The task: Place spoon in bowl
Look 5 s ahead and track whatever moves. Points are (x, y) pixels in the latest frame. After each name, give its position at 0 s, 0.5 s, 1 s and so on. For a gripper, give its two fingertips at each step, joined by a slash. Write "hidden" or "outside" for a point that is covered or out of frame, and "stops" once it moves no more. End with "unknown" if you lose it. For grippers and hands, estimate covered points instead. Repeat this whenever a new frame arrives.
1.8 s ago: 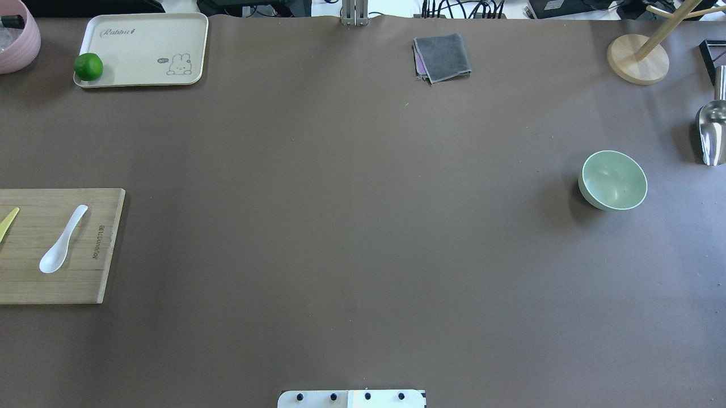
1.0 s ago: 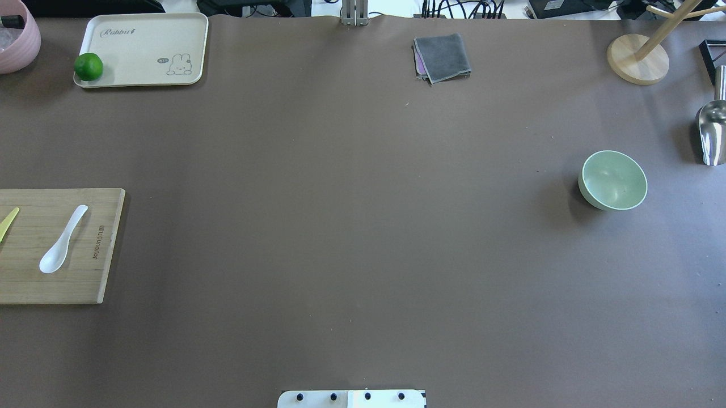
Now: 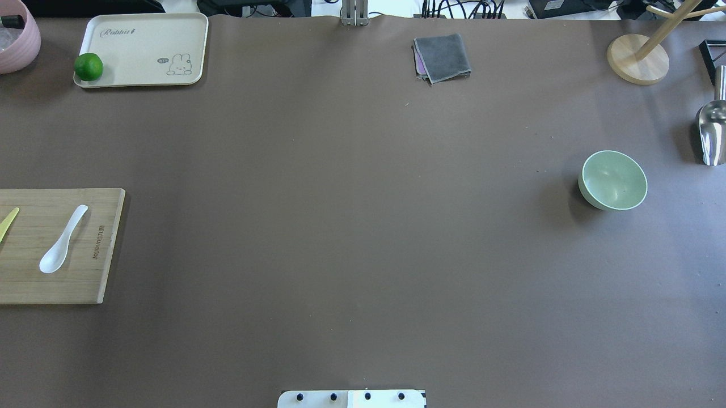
pale green bowl: (613, 180) (613, 180) (613, 180) (613, 180) (613, 180) (613, 180) (613, 180) (613, 180) (613, 180) (612, 180) (584, 183)
robot's left gripper: outside outside outside outside outside outside outside outside/(21, 207) outside/(22, 208) outside/(21, 208) outside/(11, 228)
robot's right gripper: outside outside outside outside outside outside (683, 169)/(717, 167) (645, 167)/(676, 164) (625, 174)/(653, 170) (627, 179)/(646, 176) (626, 174)/(627, 174)

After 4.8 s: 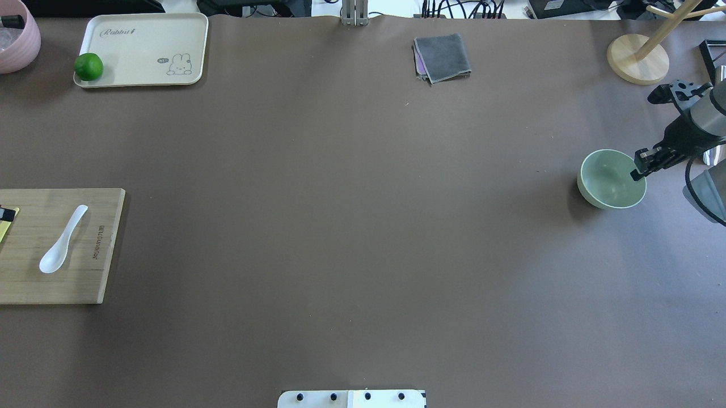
pale green bowl: (611, 179) (538, 190) (465, 202) (400, 214) (377, 233) (367, 242) (359, 248) stops
white soup spoon: (62, 241) (62, 241) (62, 241) (62, 241) (62, 241) (65, 240) (83, 233) (166, 229) (265, 242) (348, 273) (352, 269)
robot's left gripper: outside/(14, 217) outside/(27, 239) (42, 224)/(68, 234) (56, 224)/(78, 234) (65, 230)/(81, 237) (73, 232)/(77, 234) (88, 225)/(90, 226) (157, 208)/(159, 209) (286, 232)/(288, 232) (356, 262)/(358, 263) (357, 256)/(360, 257)
robot's right gripper: (632, 178)/(635, 177) (581, 167)/(583, 167) (488, 188)/(490, 188) (425, 223)/(427, 223) (406, 239)/(408, 239) (396, 247)/(398, 248) (388, 253)/(390, 254) (381, 242)/(400, 245) (445, 200)/(487, 210) (516, 180)/(557, 188) (528, 182)/(570, 190)

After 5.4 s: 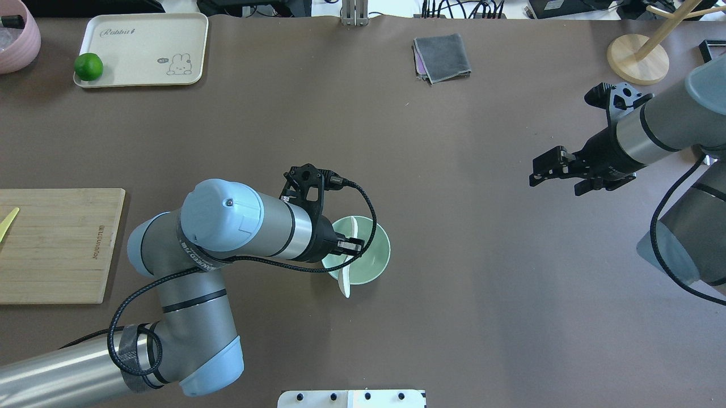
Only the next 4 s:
robot's left gripper: (353, 247)/(355, 248) (333, 232)/(358, 237) (250, 188)/(287, 198) (100, 150)/(133, 164) outside outside outside outside outside
robot's right gripper: (531, 183)/(572, 191) (532, 182)/(574, 190) (579, 167)/(621, 172) (697, 144)/outside outside outside stops

